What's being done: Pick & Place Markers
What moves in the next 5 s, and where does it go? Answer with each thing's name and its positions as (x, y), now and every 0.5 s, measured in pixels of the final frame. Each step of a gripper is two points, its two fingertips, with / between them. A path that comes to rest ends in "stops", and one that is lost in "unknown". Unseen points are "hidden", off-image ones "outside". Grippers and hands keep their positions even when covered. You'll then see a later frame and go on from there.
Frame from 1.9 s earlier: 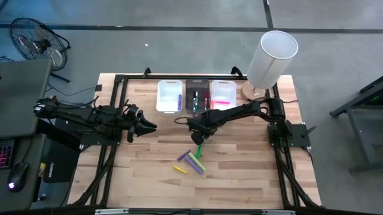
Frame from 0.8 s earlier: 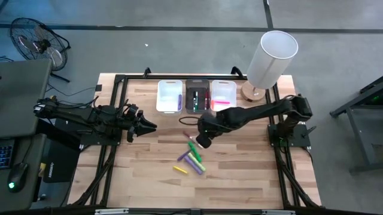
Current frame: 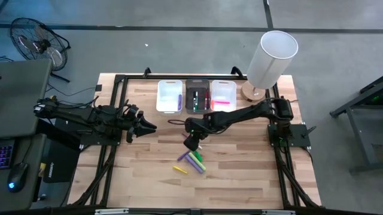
thin maroon marker: (192, 140) (192, 140) (192, 140) (193, 140) (195, 138) (196, 139) (196, 135) (197, 122) (198, 108) (200, 98) (201, 97)
robot's right gripper: (189, 142)/(193, 137) (183, 140)/(186, 135) (184, 139)/(188, 134) (190, 141)/(194, 136) (194, 141)/(194, 140) (193, 139)/(194, 139) (192, 136)/(192, 135) (205, 122)/(205, 122) (202, 111)/(202, 110) (196, 91)/(197, 91) (197, 87)/(198, 87)

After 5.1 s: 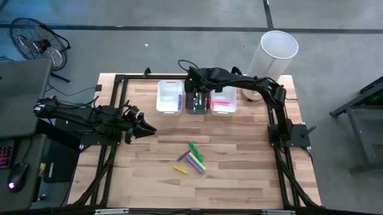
robot's right gripper: (199, 89)/(200, 89) (199, 92)/(201, 92) (195, 93)/(200, 91) (195, 105)/(199, 102) (194, 129)/(198, 126) (194, 146)/(199, 142) (195, 157)/(201, 151) (195, 155)/(201, 150) (198, 159)/(203, 153) (201, 157)/(202, 155) (202, 147)/(203, 145)

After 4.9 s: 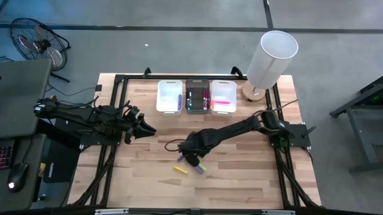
dark green highlighter: hidden (187, 122) (183, 123) (179, 123) (179, 121) (181, 121) (182, 122) (179, 109) (169, 96) (171, 98) (173, 100)
robot's left gripper: (156, 131)/(154, 134) (163, 126)/(162, 130) (173, 118)/(172, 126) (181, 114)/(181, 122) (182, 116)/(182, 121) (182, 117)/(182, 120) (182, 118)/(182, 120) (179, 104)/(181, 105) (169, 90)/(171, 91) (171, 90)/(173, 90) (170, 92)/(174, 93)
robot's right gripper: (202, 150)/(203, 149) (196, 132)/(197, 131) (183, 128)/(184, 126) (181, 129)/(182, 127) (182, 127)/(183, 125) (184, 126)/(185, 123) (185, 129)/(190, 120) (211, 119)/(218, 110) (214, 122)/(222, 113) (214, 122)/(222, 113) (216, 125)/(223, 115)

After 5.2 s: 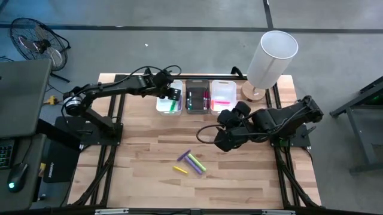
robot's left gripper: (169, 92)/(175, 94) (175, 95)/(179, 96) (173, 126)/(177, 129) (161, 146)/(164, 150) (155, 157)/(157, 161) stops
robot's right gripper: (217, 127)/(224, 117) (219, 132)/(225, 121) (211, 137)/(217, 127) (199, 152)/(205, 141) (199, 172)/(204, 162) (197, 166)/(202, 157) (199, 167)/(204, 159) (201, 167)/(206, 159) (201, 168)/(206, 160) (202, 169)/(205, 161) (203, 167)/(204, 164)

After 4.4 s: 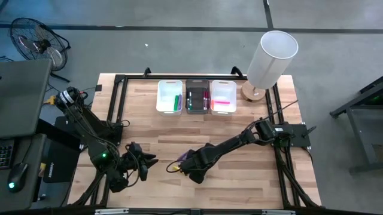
light green highlighter: hidden hidden hidden hidden hidden (194, 133) (193, 133) (193, 133) (193, 131) (192, 121) (186, 108)
purple highlighter: hidden hidden hidden hidden hidden (199, 156) (203, 153) hidden hidden hidden (221, 129)
robot's left gripper: (156, 157)/(158, 160) (156, 157)/(158, 161) (156, 157)/(158, 161) (158, 157)/(160, 161) (176, 149)/(178, 155) (189, 131)/(190, 139) (192, 124)/(193, 131) (193, 127)/(193, 129) (193, 127)/(193, 129) (192, 121)/(192, 123) (187, 102)/(188, 103)
robot's right gripper: (202, 169)/(205, 161) (203, 167)/(205, 164) (205, 166)/(206, 164) (205, 159)/(206, 157) (200, 149)/(201, 147) (199, 140)/(200, 138) (197, 140)/(198, 137) (197, 140)/(198, 138) (198, 143)/(199, 138) (218, 129)/(220, 123) (226, 125)/(230, 120)

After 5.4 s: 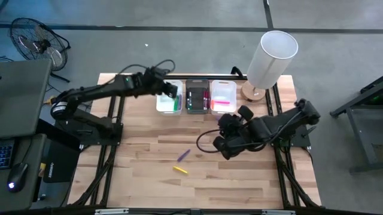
robot's left gripper: (172, 85)/(174, 86) (168, 84)/(169, 85) (168, 85)/(171, 86) (169, 87)/(172, 88) (175, 96)/(178, 98) (181, 116)/(184, 119) (180, 134)/(182, 138) (182, 150)/(184, 155) (178, 153)/(182, 160) stops
robot's right gripper: (221, 125)/(224, 120) (219, 118)/(223, 114) (219, 118)/(223, 114) (219, 119)/(223, 115) (220, 123)/(223, 118) (214, 133)/(217, 128) (214, 136)/(217, 132) (221, 144)/(224, 139) (227, 152)/(229, 147) (228, 155)/(231, 150) (228, 155)/(231, 150)

